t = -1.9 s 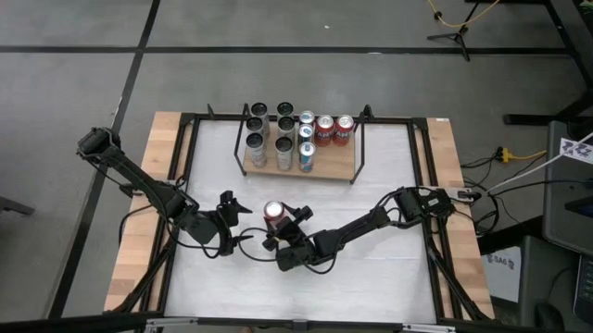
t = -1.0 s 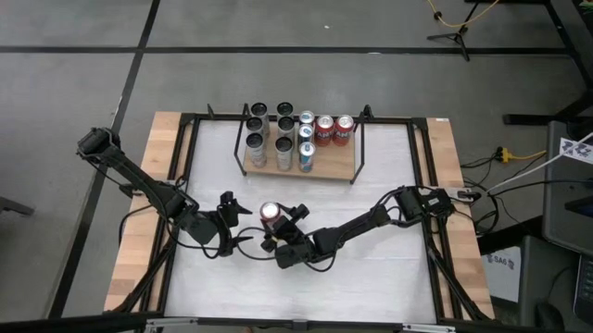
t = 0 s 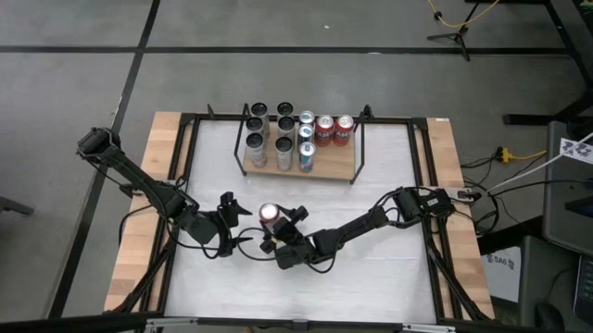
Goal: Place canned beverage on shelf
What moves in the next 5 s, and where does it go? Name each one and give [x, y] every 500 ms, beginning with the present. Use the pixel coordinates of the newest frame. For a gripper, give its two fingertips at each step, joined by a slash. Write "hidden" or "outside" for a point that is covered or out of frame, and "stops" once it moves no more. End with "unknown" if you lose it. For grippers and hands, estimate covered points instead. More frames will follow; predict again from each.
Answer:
red soda can: [270, 217] [275, 219] [281, 221] [281, 221] [277, 221] stops
robot's right gripper: [262, 220]/[276, 207] [259, 222]/[276, 206] [263, 221]/[278, 208] [272, 228]/[290, 217] [269, 229]/[285, 216] [265, 219]/[281, 208] [264, 221]/[280, 209] [263, 224]/[282, 209] [269, 226]/[285, 214] [277, 238]/[293, 226] [266, 264]/[277, 247]

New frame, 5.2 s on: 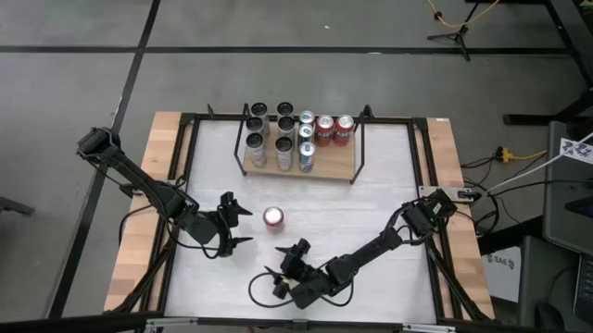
robot's left gripper: [253, 215]/[253, 237] [255, 216]/[255, 239] [270, 207]/[270, 229] [281, 196]/[281, 218] [279, 202]/[278, 222] [277, 204]/[277, 224] [274, 207]/[274, 227] [271, 209]/[271, 228] [265, 214]/[265, 233] [261, 222]/[260, 241] [259, 229]/[257, 248]
robot's right gripper: [266, 265]/[276, 248] [266, 261]/[276, 243] [279, 250]/[289, 230] [280, 256]/[288, 235] [274, 256]/[283, 237] [267, 249]/[276, 231] [268, 245]/[277, 228] [268, 244]/[278, 227] [268, 244]/[278, 226] [269, 241]/[280, 224] [269, 238]/[280, 221]

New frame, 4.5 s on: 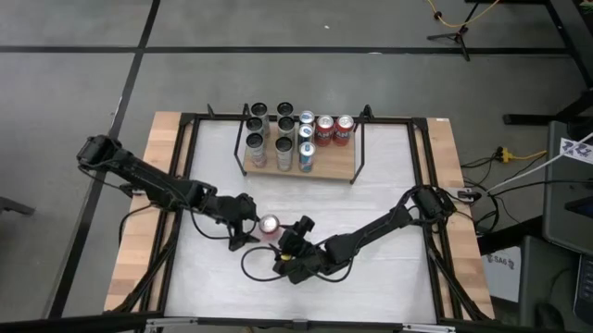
robot's right gripper: [269, 241]/[280, 224] [269, 238]/[280, 221] [273, 242]/[283, 225] [273, 260]/[279, 242] [270, 249]/[278, 231] [269, 241]/[278, 224] [268, 235]/[278, 218] [271, 236]/[279, 218] [268, 237]/[275, 218] [254, 235]/[260, 216] [258, 234]/[264, 215]

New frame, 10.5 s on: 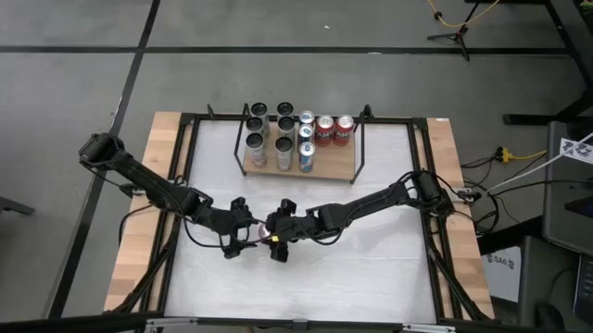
red soda can: [267, 230] [271, 227] [284, 218] [298, 209] [317, 196] [330, 179] [329, 167] [330, 157] stops
robot's left gripper: [258, 224]/[257, 245] [259, 223]/[257, 244] [260, 220]/[259, 241] [263, 220]/[263, 241] [265, 220]/[264, 242] [267, 221]/[266, 242] [267, 221]/[266, 242] [267, 216]/[268, 237] stops
robot's right gripper: [263, 241]/[267, 223] [265, 241]/[269, 222] [267, 235]/[271, 215] [290, 219]/[295, 199] [306, 208]/[313, 188] [323, 184]/[330, 165] [322, 172]/[329, 156] [324, 160]/[330, 145] stops

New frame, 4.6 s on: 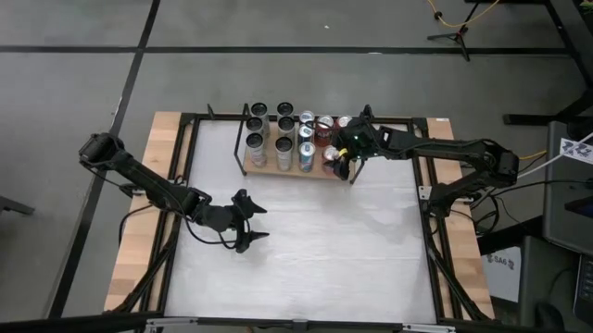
robot's left gripper: [267, 212]/[269, 234] [267, 211]/[269, 233] [267, 211]/[269, 233] [267, 211]/[270, 233] [280, 191]/[283, 213] [264, 160]/[267, 182] [233, 149]/[235, 156] [228, 159]/[228, 159] [229, 168]/[229, 168] stops
robot's right gripper: [324, 163]/[330, 147] [324, 164]/[330, 147] [324, 164]/[330, 147] [322, 158]/[328, 141] [332, 149]/[338, 130] [336, 133]/[343, 114] [363, 147]/[365, 135] [384, 158]/[384, 154] [387, 172]/[387, 171] [385, 176]/[385, 176] [375, 184]/[375, 184]

